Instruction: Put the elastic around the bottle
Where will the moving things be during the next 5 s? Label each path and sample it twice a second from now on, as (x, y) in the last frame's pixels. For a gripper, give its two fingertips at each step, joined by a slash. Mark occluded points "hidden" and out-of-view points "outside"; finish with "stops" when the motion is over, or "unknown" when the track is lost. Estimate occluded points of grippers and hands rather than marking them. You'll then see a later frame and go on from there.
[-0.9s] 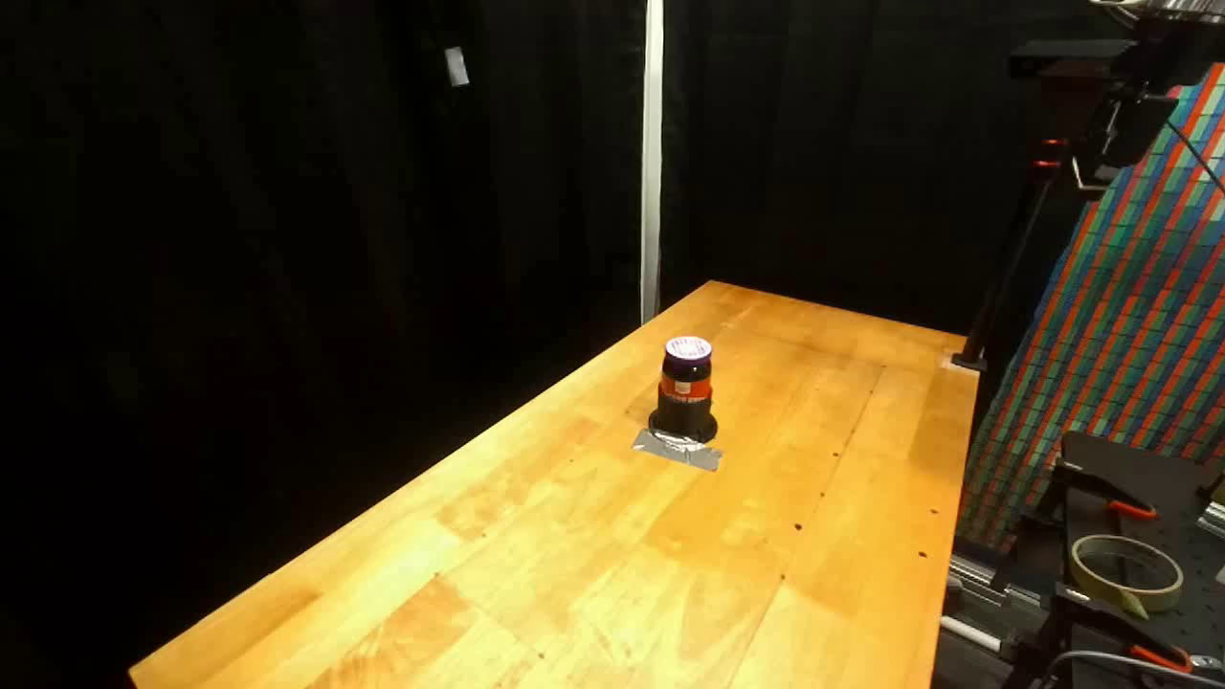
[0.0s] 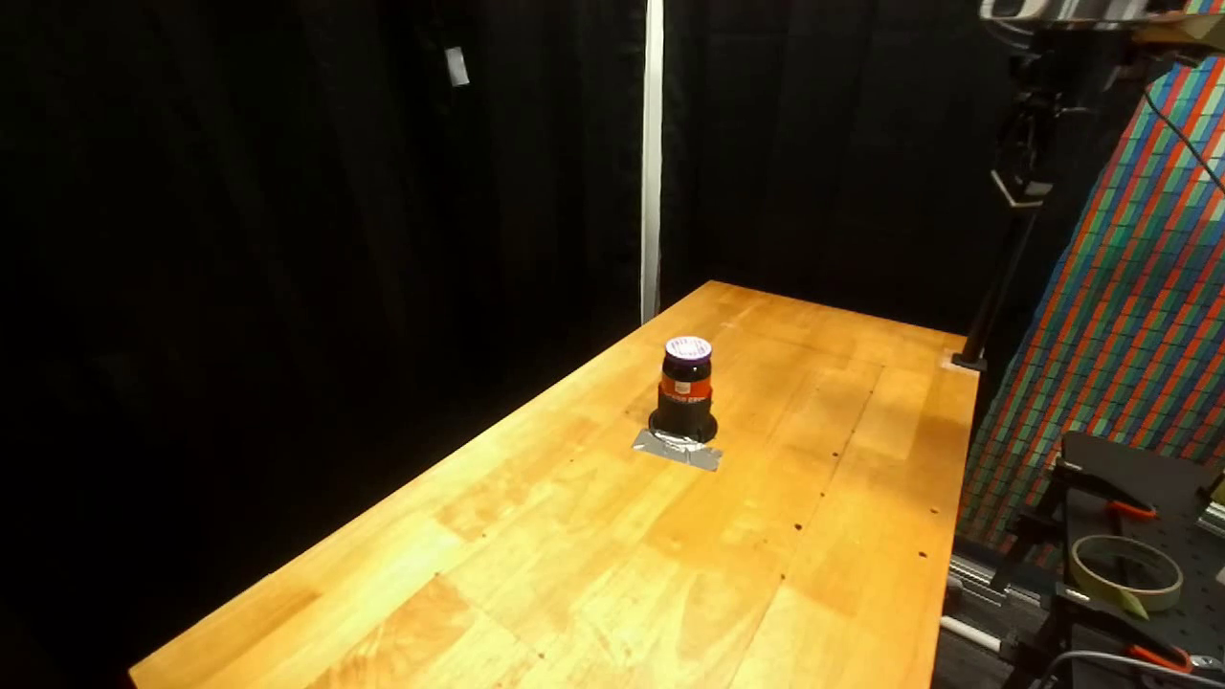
thin elastic band: (1020, 189) (882, 240) (744, 290) (663, 323) (669, 340) (674, 345) (676, 346) (682, 349) (689, 354) (696, 360) (704, 366)
gripper: (994, 192)/(1017, 214) (865, 236)/(878, 261) (747, 286)/(732, 311) (677, 321)/(651, 343) (683, 336)/(656, 357) (693, 339)/(667, 360) (693, 339)/(666, 361) (700, 345)/(674, 366) (714, 352)/(690, 372) (720, 356)/(697, 378) (741, 369)/(720, 392)

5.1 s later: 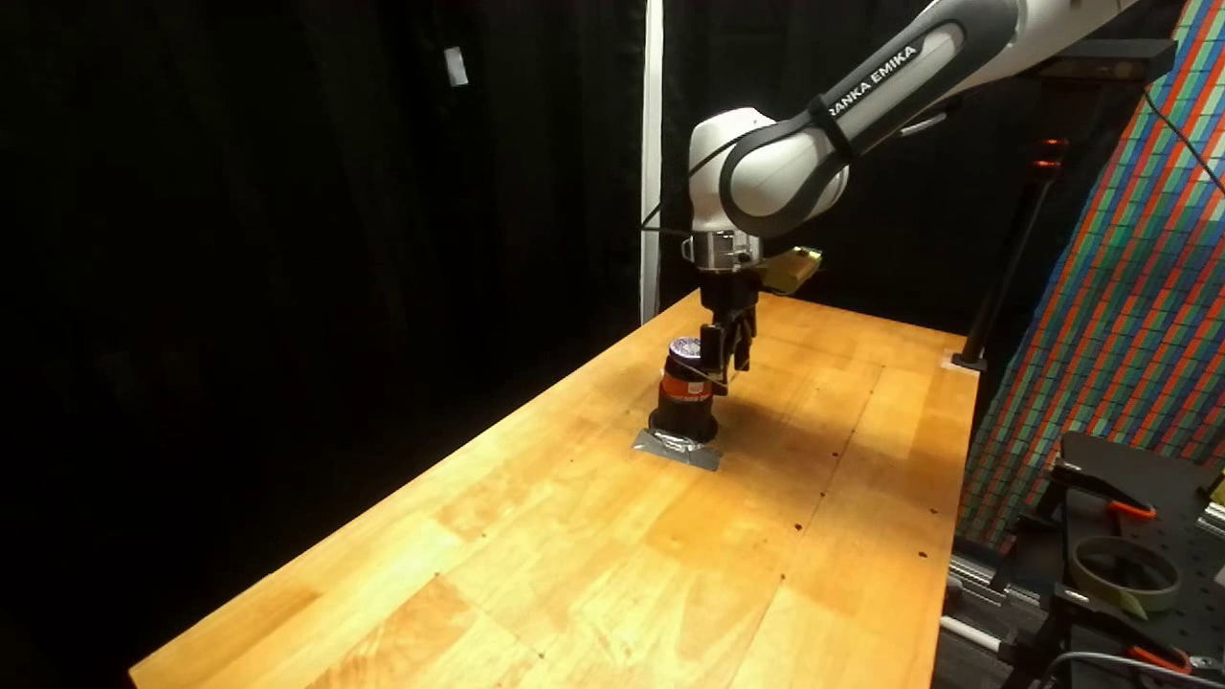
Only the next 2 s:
gripper: (742, 370)/(722, 393) (737, 376)/(727, 390) (738, 372)/(737, 373) (710, 361)/(710, 362) (751, 368)/(751, 370)

